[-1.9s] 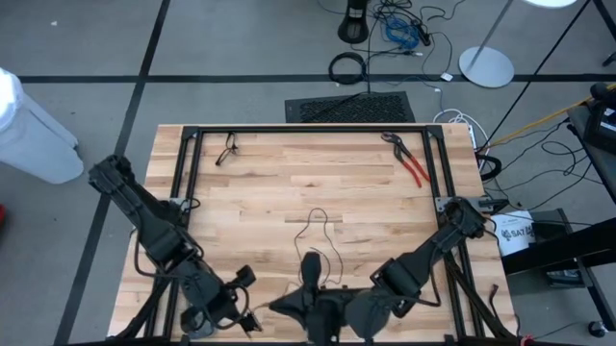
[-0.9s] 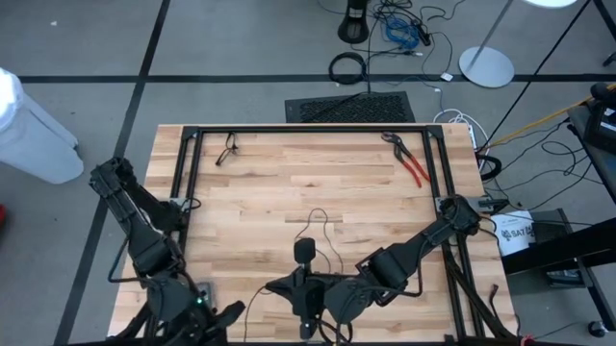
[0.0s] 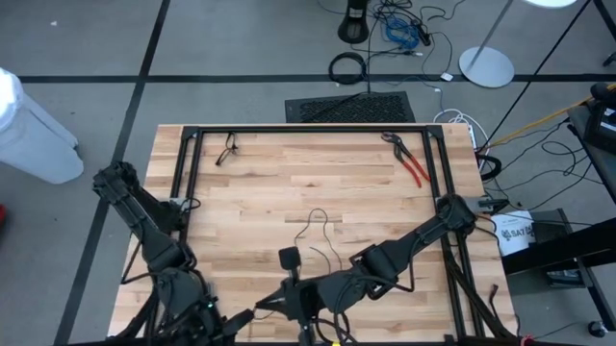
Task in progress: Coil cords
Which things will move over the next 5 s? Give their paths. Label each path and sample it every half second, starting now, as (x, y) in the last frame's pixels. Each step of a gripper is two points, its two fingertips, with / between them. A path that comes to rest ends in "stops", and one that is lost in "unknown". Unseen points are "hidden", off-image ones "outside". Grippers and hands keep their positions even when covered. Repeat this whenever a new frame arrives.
black spool: hidden hidden hidden hidden (252, 290) (249, 287) (246, 285) (244, 278) stops
robot's left gripper: outside outside outside (228, 328)/(228, 328) (238, 291)/(238, 291) (236, 289)/(236, 289) (236, 289)/(236, 289) (230, 283)/(230, 283) (231, 274)/(231, 275) (230, 275)/(230, 275) (229, 279)/(229, 279)
robot's right gripper: (256, 303)/(256, 303) (256, 313)/(256, 313) (256, 312)/(256, 312) (286, 296)/(285, 291) (260, 289)/(259, 278) (245, 280)/(247, 270) (241, 281)/(242, 270) (251, 279)/(253, 268) (244, 279)/(246, 268) (242, 273)/(244, 263) (247, 269)/(247, 268)

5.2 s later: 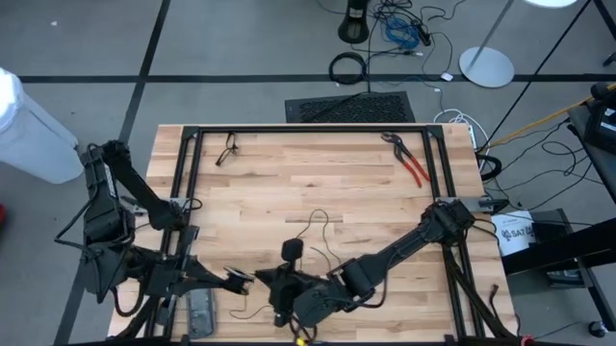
black spool: (237, 281) (235, 280) (237, 289) (246, 299) (255, 310) (261, 318) (260, 322) (255, 325) (257, 313) (255, 272) (249, 219)
thin black cord: (296, 268) (298, 269) (299, 269) (301, 269) (302, 269) (303, 269) (304, 269) (305, 268) (307, 265) (306, 257) (303, 247)
robot's left gripper: (224, 284)/(224, 284) (224, 281)/(224, 281) (219, 290)/(219, 290) (229, 290)/(229, 290) (244, 304)/(243, 304) (247, 315)/(247, 315) (247, 316)/(247, 316) (242, 323)/(242, 323) (239, 329)/(239, 329) (245, 273)/(245, 273) (237, 212)/(237, 212)
robot's right gripper: (255, 272)/(255, 272) (266, 285)/(266, 285) (262, 285)/(262, 285) (257, 282)/(257, 282) (251, 286)/(251, 286) (248, 295)/(248, 295) (250, 304)/(250, 304) (259, 314)/(256, 306) (270, 292)/(268, 281) (272, 276)/(274, 266) (280, 232)/(282, 223)

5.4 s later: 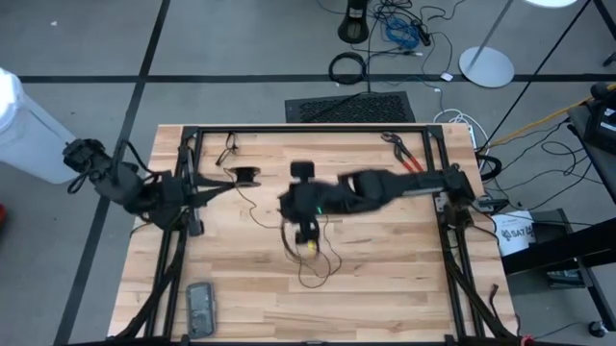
black spool: (244, 176) (247, 169) (249, 163) (253, 160) (261, 171) (269, 182) (276, 189) (278, 189) (277, 189) (273, 189) (269, 202)
robot's left gripper: (236, 184)/(236, 185) (231, 155)/(231, 155) (244, 157)/(244, 157) (245, 166)/(245, 166) (248, 175)/(248, 175) (258, 188)/(258, 188) (268, 195)/(268, 195) (268, 195)/(268, 196) (268, 194)/(268, 194) (262, 193)/(262, 193) (259, 204)/(259, 204)
robot's right gripper: (279, 208)/(279, 199) (276, 159)/(275, 151) (314, 161)/(313, 154) (349, 178)/(349, 173) (341, 204)/(342, 200) (318, 204)/(320, 197) (275, 211)/(278, 197) (263, 207)/(267, 194) (266, 203)/(266, 203) (271, 225)/(271, 225) (283, 235)/(283, 235)

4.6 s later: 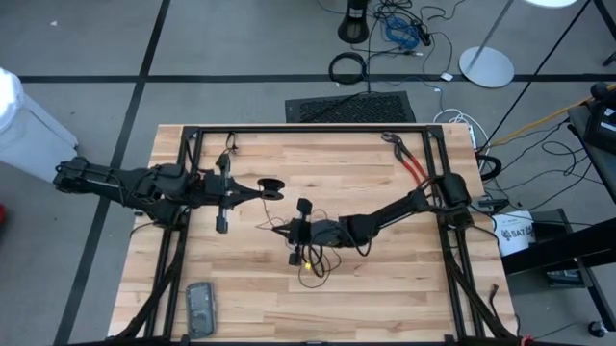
black spool: (271, 188) (269, 206) (265, 223) (266, 237) (274, 243) (282, 249) (285, 250) (286, 249) (290, 243) (287, 235) (290, 230)
robot's left gripper: (261, 193)/(261, 193) (258, 209)/(258, 209) (255, 220)/(255, 220) (255, 237)/(255, 237) (264, 247)/(264, 247) (270, 250)/(270, 250) (275, 246)/(275, 246) (274, 248)/(274, 248) (279, 241)/(278, 241) (275, 235)/(275, 235) (277, 231)/(277, 231)
robot's right gripper: (273, 228)/(273, 228) (286, 236)/(286, 236) (299, 253)/(299, 253) (301, 241)/(301, 241) (290, 227)/(290, 227) (283, 213)/(283, 213) (277, 220)/(277, 220) (275, 226)/(275, 226) (272, 233)/(272, 233) (288, 252)/(288, 247) (292, 245)/(293, 238)

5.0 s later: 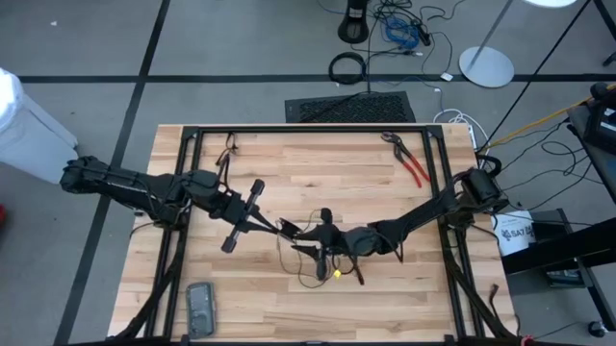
black spool: (290, 230) (291, 227) (291, 226) (291, 226) (291, 224) (290, 223) (285, 225) (276, 226) (276, 231) (278, 234) (278, 237)
robot's left gripper: (277, 231)/(277, 231) (278, 228)/(278, 228) (278, 228)/(278, 228) (279, 227)/(278, 227) (279, 226)/(279, 226) (279, 225)/(279, 225) (272, 226)/(272, 226) (263, 228)/(263, 228) (264, 232)/(264, 232) stops
robot's right gripper: (292, 245)/(293, 238) (279, 254)/(280, 247) (275, 257)/(276, 250) (285, 252)/(287, 245) (280, 246)/(283, 239) (281, 242)/(281, 241) (289, 252)/(289, 252) (296, 250)/(296, 250) (297, 231)/(297, 231) (290, 223)/(290, 223) (279, 223)/(279, 223)

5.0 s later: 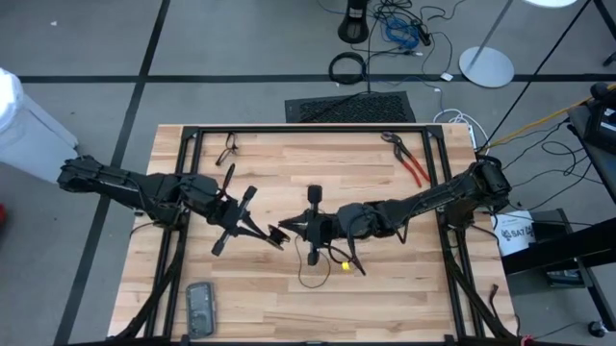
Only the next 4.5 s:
black spool: (278, 237) (282, 240) (282, 243) (282, 246) (283, 248) (287, 247) (291, 245) (291, 233) (289, 228) (290, 222)
robot's left gripper: (265, 237)/(265, 237) (270, 240)/(270, 240) (270, 242)/(270, 242) (271, 242)/(271, 242) (272, 248)/(272, 248) (275, 256)/(275, 256) (279, 247)/(279, 248) (279, 232)/(279, 232) (277, 230)/(277, 230) (279, 224)/(279, 224)
robot's right gripper: (279, 223)/(279, 223) (275, 225)/(275, 225) (274, 221)/(274, 221) (274, 224)/(274, 222) (274, 222)/(274, 218) (280, 216)/(279, 212) (283, 228)/(282, 225) (296, 234)/(295, 230) (303, 233)/(304, 229) (305, 227)/(306, 224)

